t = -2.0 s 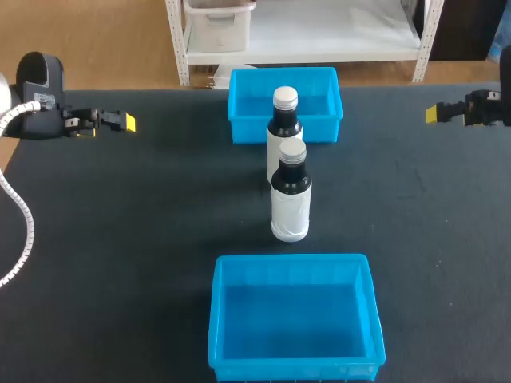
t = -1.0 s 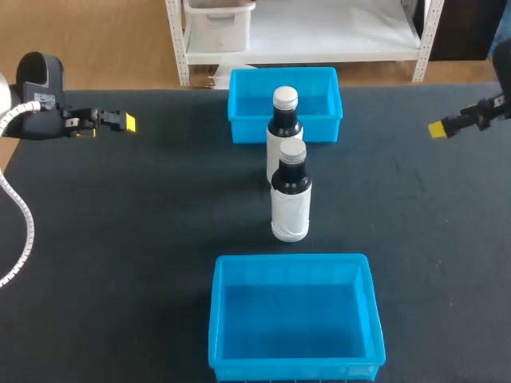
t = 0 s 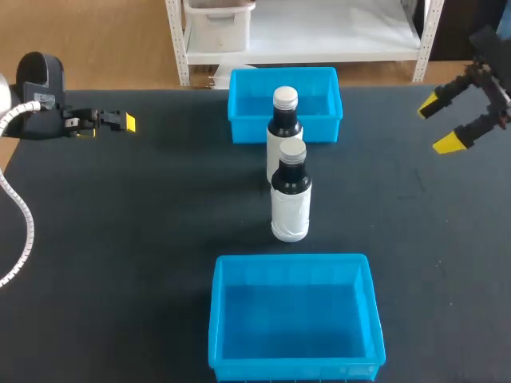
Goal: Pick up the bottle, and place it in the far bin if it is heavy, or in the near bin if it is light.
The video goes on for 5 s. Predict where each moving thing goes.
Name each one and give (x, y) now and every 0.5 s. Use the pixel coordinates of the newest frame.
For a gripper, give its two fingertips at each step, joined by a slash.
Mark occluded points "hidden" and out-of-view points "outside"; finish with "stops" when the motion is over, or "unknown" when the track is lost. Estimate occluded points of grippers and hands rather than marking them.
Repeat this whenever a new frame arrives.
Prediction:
dark bottle with white label: (291, 193) (291, 193) (291, 193) (291, 193) (291, 193) (291, 193) (291, 193) (291, 193) (291, 193) (294, 189) (307, 175)
robot's right gripper: (435, 148)/(421, 116) (390, 163)/(381, 130) (359, 180)/(349, 144) (337, 181)/(328, 146) (310, 186)/(302, 151) (294, 188)/(286, 154) (290, 189)/(282, 155) (288, 186)/(282, 161) (286, 181)/(282, 163) (285, 178)/(281, 162) (297, 160)/(293, 143)

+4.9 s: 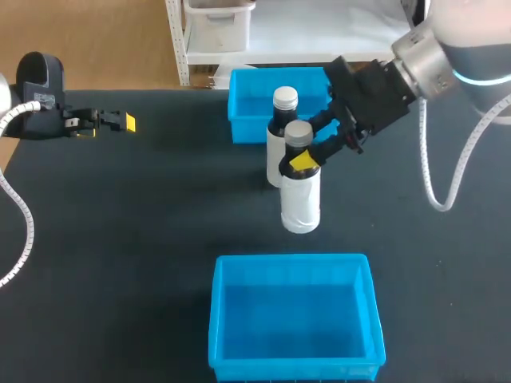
dark bottle with white label: (300, 180) (332, 158) (368, 136) (403, 97) (390, 61) (344, 45) (303, 45) (277, 56) (261, 65) (258, 78) (257, 81)
robot's right gripper: (293, 164)/(288, 148) (326, 141)/(322, 125) (363, 117)/(360, 102) (402, 79)/(400, 64) (388, 42)/(388, 27) (335, 28)/(334, 14) (293, 29)/(293, 15) (268, 42)/(268, 27) (253, 53)/(254, 38) (249, 65)/(252, 52) (248, 68)/(252, 55)

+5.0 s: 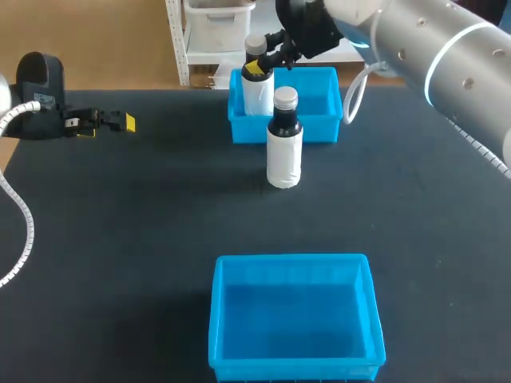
robot's right gripper: (248, 68)/(252, 55) (249, 70)/(254, 52) (266, 69)/(276, 42) (327, 74)/(329, 53) (379, 76)/(371, 58) (367, 108)/(353, 86) (334, 120)/(324, 94) (310, 126)/(304, 97) (295, 130)/(290, 102) (286, 131)/(280, 104) (280, 133)/(275, 106)

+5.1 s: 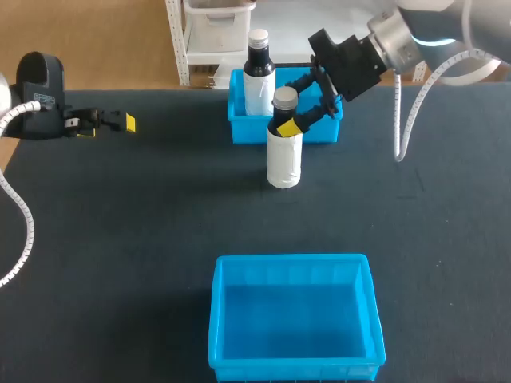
dark bottle with white label: (284, 140) (285, 141) (290, 140) (328, 124) (368, 110) (404, 106) (386, 135) (327, 180) (284, 227) (264, 265) (262, 279)
robot's right gripper: (280, 133)/(274, 106) (278, 127)/(275, 112) (280, 123)/(277, 111) (308, 104)/(305, 91) (360, 90)/(358, 78) (398, 85)/(394, 71) (383, 113)/(376, 96) (320, 163)/(312, 141) (272, 217)/(264, 192) (254, 257)/(243, 234) (254, 270)/(241, 249)

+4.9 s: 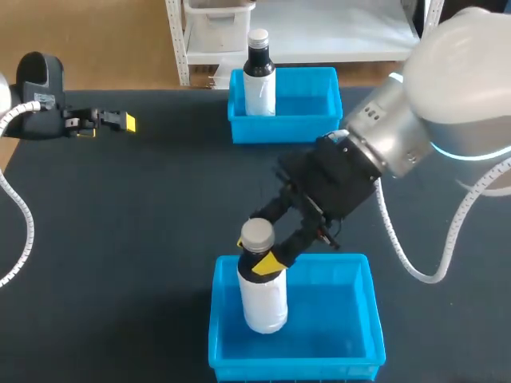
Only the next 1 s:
robot's right gripper: (254, 269)/(242, 247) (254, 273)/(239, 250) (282, 270)/(258, 230)

